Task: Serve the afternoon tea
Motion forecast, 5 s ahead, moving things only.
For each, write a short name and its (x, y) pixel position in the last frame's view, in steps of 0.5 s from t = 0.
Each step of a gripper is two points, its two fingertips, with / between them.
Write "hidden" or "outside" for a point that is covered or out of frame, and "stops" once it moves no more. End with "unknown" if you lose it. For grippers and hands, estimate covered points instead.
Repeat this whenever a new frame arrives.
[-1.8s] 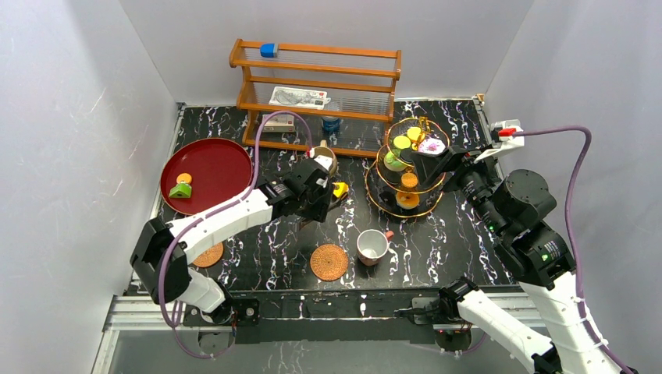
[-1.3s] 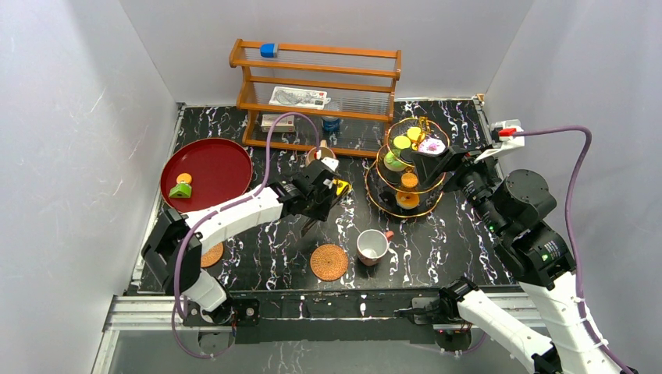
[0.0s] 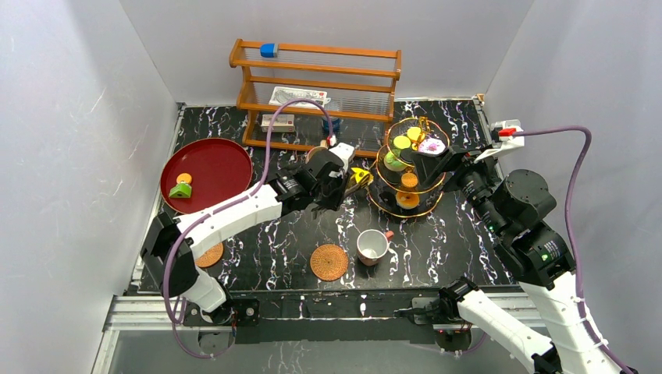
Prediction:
black serving tongs: (338, 195) (348, 198) (357, 200) (362, 201) (353, 204) (331, 198) (302, 183) (264, 177) (232, 182) (217, 187) (211, 190)
yellow cake slice: (360, 176) (370, 180) (378, 185) stops
robot's left gripper: (335, 196)/(341, 200) (344, 199)/(350, 203) (351, 200)/(357, 204) (354, 201)/(364, 208) (349, 200)/(358, 205) (328, 200)/(337, 205) (298, 179)/(312, 184) (253, 160)/(268, 161) (223, 178)/(235, 174) (205, 196)/(215, 189) (196, 197)/(207, 187)
robot's right gripper: (411, 151)/(443, 147) (411, 151)/(443, 147) (409, 151)/(441, 148) (407, 150)/(439, 147) (406, 150)/(438, 146) (402, 149)/(434, 146) (400, 149)/(432, 146) (399, 150)/(431, 146) (396, 150)/(428, 146) (394, 146)/(425, 143) (388, 141)/(420, 139)

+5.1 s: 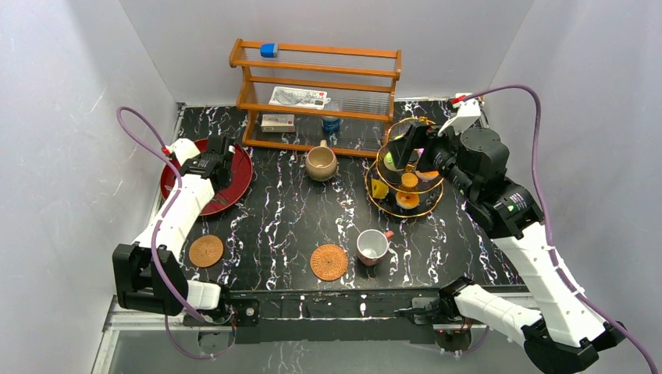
black serving tongs: (210, 190) (208, 191) (207, 193) (208, 193) (209, 193) (212, 189) (215, 184) (205, 184) (193, 185) (189, 186) (188, 185)
robot's left gripper: (196, 196)/(207, 186) (194, 193)/(205, 183) (195, 198)/(206, 189) (198, 197)/(205, 192) (198, 196)/(207, 189) (204, 189)/(208, 186) (219, 173)/(224, 170) (199, 175)/(206, 172) (189, 184)/(196, 181) (190, 185)/(198, 182) (185, 183)/(193, 180)

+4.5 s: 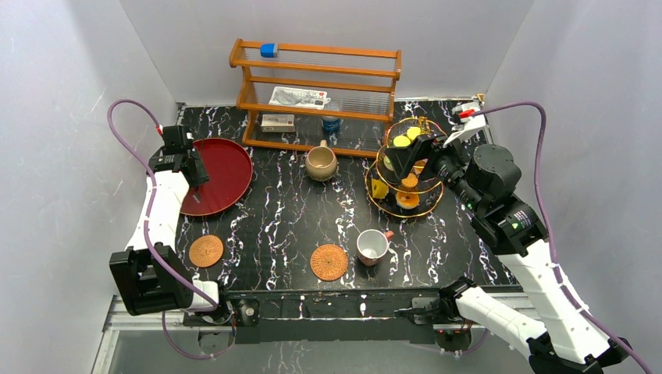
black serving tongs: (189, 186) (188, 185) (189, 187) (191, 188) (191, 188) (191, 184) (196, 182) (202, 187) (207, 185) (211, 181) (207, 177)
robot's left gripper: (190, 185)/(198, 182) (185, 183)/(193, 180) (186, 185)/(195, 183) (191, 187)/(194, 186) (188, 185)/(196, 183) (190, 183)/(199, 181) (193, 181)/(202, 179) (197, 186)/(206, 185) (206, 192)/(210, 192) (212, 175)/(216, 175) (205, 171)/(211, 170)

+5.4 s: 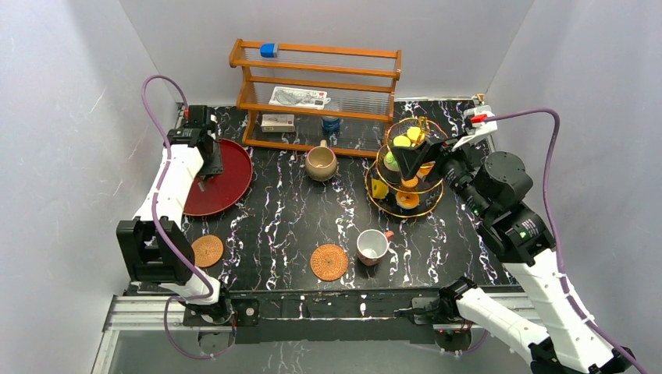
black serving tongs: (203, 174) (213, 206) (215, 239) (212, 246) (210, 252) (210, 251) (210, 248) (209, 235) (212, 212) (231, 204) (256, 213)
robot's left gripper: (201, 176)/(210, 175) (188, 159)/(200, 158) (203, 177)/(216, 176) (194, 183)/(215, 175) (174, 223)/(181, 211) (174, 244)/(178, 235) (184, 249)/(186, 245) (184, 243)/(184, 243) (211, 186)/(211, 186) (259, 179)/(259, 179) (290, 219)/(290, 219)
robot's right gripper: (393, 146)/(424, 139) (392, 146)/(423, 139) (391, 149)/(421, 141) (390, 152)/(419, 144) (387, 152)/(416, 145) (381, 149)/(410, 143) (380, 145)/(409, 139) (382, 147)/(410, 142) (386, 146)/(414, 142) (386, 141)/(416, 137) (387, 137)/(419, 133)

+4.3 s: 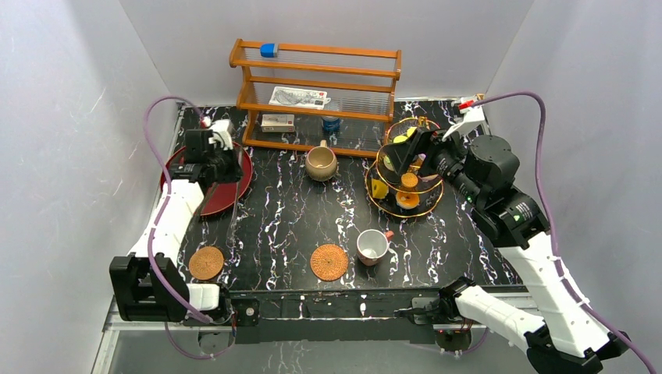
black serving tongs: (222, 201) (248, 210) (273, 218) (287, 225) stops
robot's left gripper: (244, 174)/(244, 174) (279, 206)/(279, 206) (299, 232)/(299, 232) (302, 232)/(302, 232) (305, 210)/(300, 235) (270, 162)/(291, 184) (268, 178)/(294, 171) (279, 212)/(292, 189) (286, 234)/(296, 209) (286, 234)/(295, 209) (285, 239)/(293, 215)
robot's right gripper: (385, 145)/(415, 141) (387, 138)/(418, 134) (393, 135)/(426, 131) (402, 133)/(437, 131) (407, 134)/(442, 131) (411, 135)/(446, 132) (410, 139)/(444, 136) (419, 142)/(455, 138) (427, 145)/(463, 141) stops

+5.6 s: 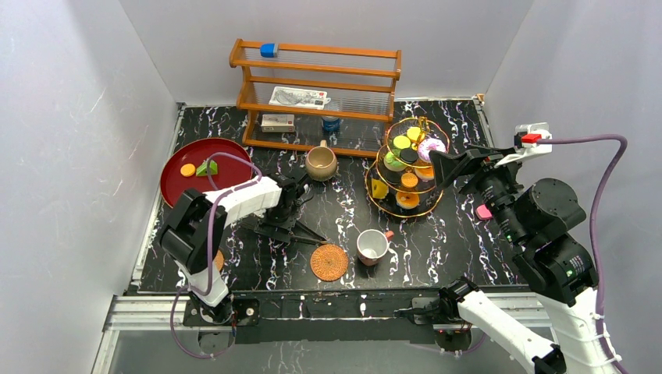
black serving tongs: (284, 229) (283, 229) (274, 206) (265, 184) (236, 179) (206, 174) (205, 172) stops
robot's left gripper: (286, 240)/(293, 219) (286, 240)/(292, 224) (285, 221)/(290, 207) (275, 195)/(282, 188) (246, 179)/(255, 176) (203, 178)/(212, 176) (202, 172)/(212, 171) (199, 175)/(209, 174) (199, 171)/(209, 170) (203, 170)/(213, 169) (208, 180)/(213, 180)
robot's right gripper: (429, 149)/(466, 144) (429, 149)/(465, 144) (425, 148)/(461, 143) (417, 147)/(451, 142) (414, 146)/(449, 140) (413, 145)/(447, 139) (411, 150)/(445, 143) stops

